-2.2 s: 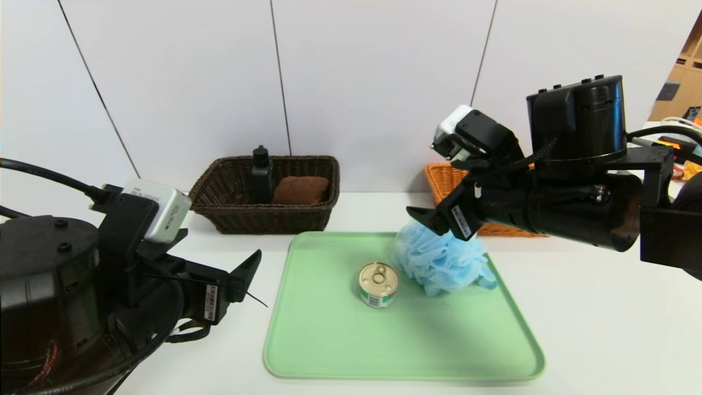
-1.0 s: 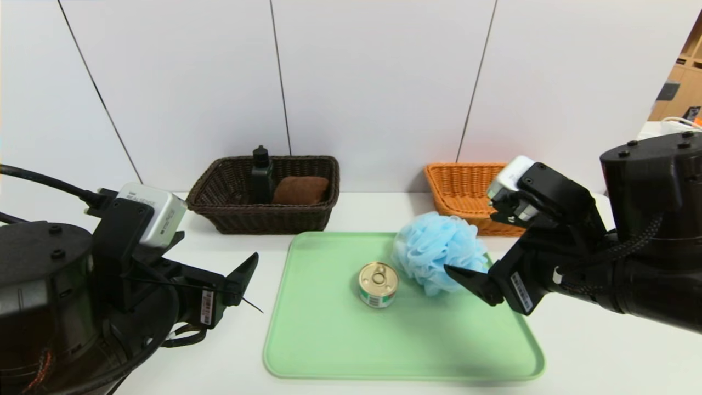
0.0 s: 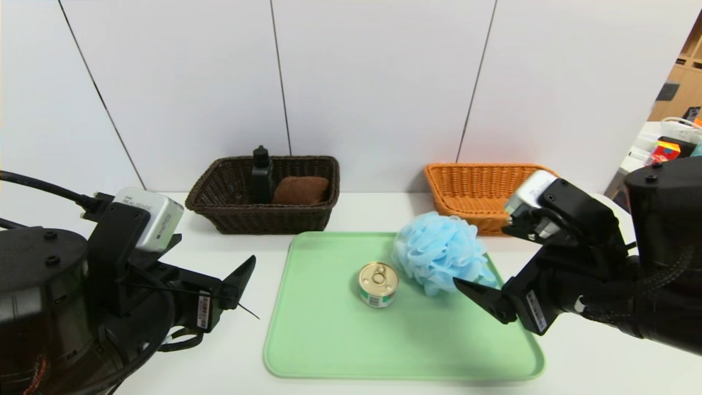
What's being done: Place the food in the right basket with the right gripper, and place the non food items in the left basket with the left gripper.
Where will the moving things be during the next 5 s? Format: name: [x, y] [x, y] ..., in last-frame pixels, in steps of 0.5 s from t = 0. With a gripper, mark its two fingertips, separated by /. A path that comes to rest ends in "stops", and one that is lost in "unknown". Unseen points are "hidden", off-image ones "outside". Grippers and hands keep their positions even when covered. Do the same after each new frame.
blue mesh bath sponge: [441, 253] [441, 253] [440, 253] [440, 253] [437, 253] [435, 251] [433, 240] [432, 228] [422, 197] [404, 150] [387, 102]
robot's right gripper: [463, 283]/[509, 233] [449, 267]/[494, 225] [436, 265]/[479, 225] [429, 268]/[470, 229] [423, 269]/[462, 231] [429, 258]/[451, 238] [439, 250]/[440, 248] [438, 232]/[440, 231] [452, 205]/[455, 203] [462, 125]/[464, 123] [426, 72]/[429, 71]

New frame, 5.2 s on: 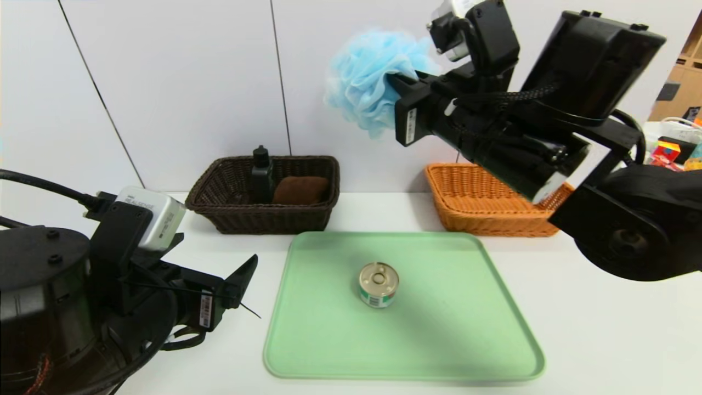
blue mesh bath sponge: [380, 83] [326, 93] [290, 106] [284, 125] [282, 146] [279, 170] [279, 178] stops
robot's right gripper: [398, 74]/[401, 72] [339, 79]/[342, 78] [300, 98]/[303, 97] [287, 116]/[289, 115] [291, 126]/[293, 125] [280, 130]/[304, 118] [276, 127]/[318, 108] [311, 155]/[358, 128] [384, 181]/[439, 144] [436, 245]/[493, 201] [443, 305]/[497, 253]

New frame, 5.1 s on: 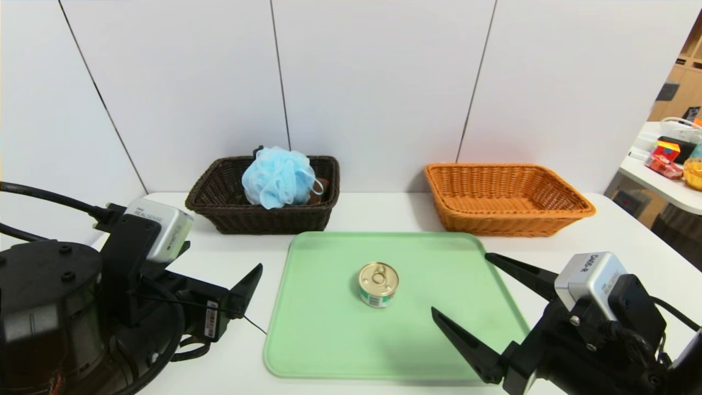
robot's right gripper: [441, 314]/[493, 261] [409, 333]/[459, 280] [376, 332]/[424, 283] [361, 315]/[407, 273] [368, 298]/[412, 263] [371, 303]/[414, 269] [364, 302]/[406, 268] [356, 293]/[399, 261] [350, 284]/[393, 254] [360, 278]/[388, 259] [362, 277]/[389, 258]

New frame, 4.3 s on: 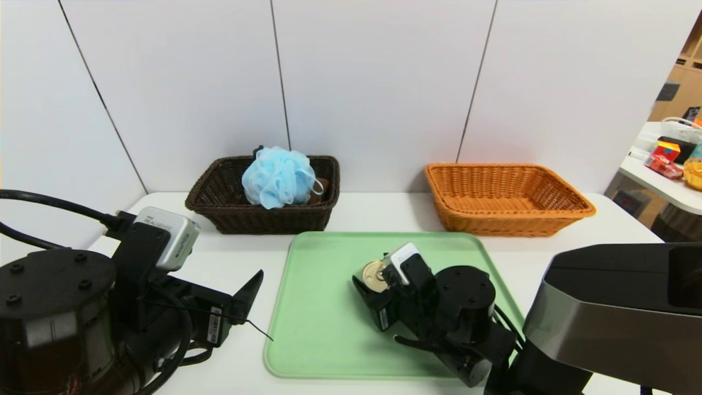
small pull-tab food can: [380, 283] [380, 280] [383, 258] [400, 226] [434, 174] [474, 132] [506, 115] [514, 125] [514, 142] [513, 154] [509, 165]
robot's right gripper: [359, 279]/[388, 258] [361, 279]/[388, 259] [366, 261]/[393, 242] [376, 230]/[406, 210] [409, 174]/[441, 157] [449, 129]/[482, 115] [486, 111]/[517, 99] [498, 122]/[527, 112] [499, 140]/[526, 133] [499, 152]/[526, 146] [496, 165]/[522, 161]

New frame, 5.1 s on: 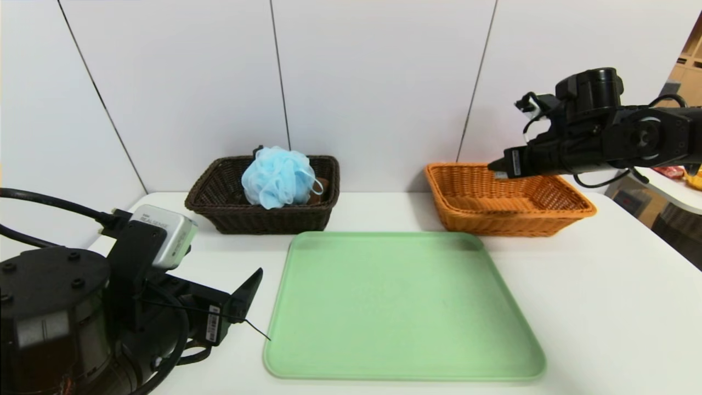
small pull-tab food can: [508, 168] [501, 174] [488, 179] [483, 189] [483, 191] [489, 200] stops
robot's left gripper: [189, 249]/[258, 269] [189, 249]/[258, 270] [190, 250]/[258, 270] [191, 251]/[259, 272] [193, 255]/[261, 276] [194, 255]/[261, 276] [195, 253]/[262, 274] [198, 248]/[266, 269] [198, 237]/[267, 254] [177, 229]/[248, 240] [135, 222]/[211, 226]
robot's right gripper: [495, 168]/[521, 164] [489, 174]/[515, 171] [476, 180]/[500, 177] [470, 193]/[492, 189] [468, 194]/[491, 190] [461, 194]/[492, 189] [464, 184]/[501, 176] [484, 159]/[529, 148] [524, 182]/[578, 169] [570, 230]/[635, 214] [605, 245]/[682, 232]

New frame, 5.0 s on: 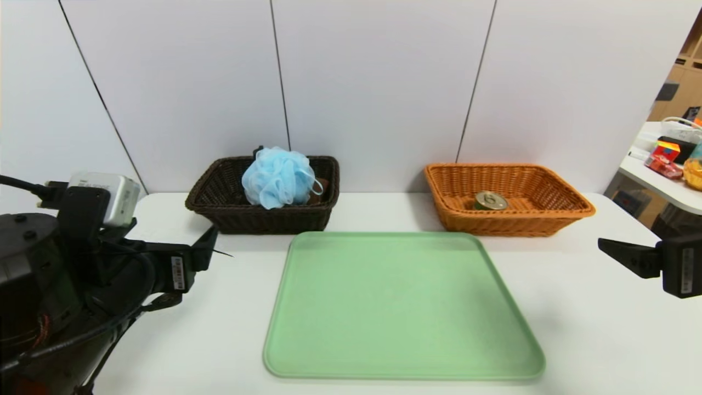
robot's left gripper: [135, 222]/[211, 226] [58, 241]/[146, 242] outside/[73, 259] outside outside outside outside outside/[6, 381] outside outside outside
robot's right gripper: [605, 245]/[682, 232] [662, 273]/outside outside outside outside outside outside outside outside outside outside

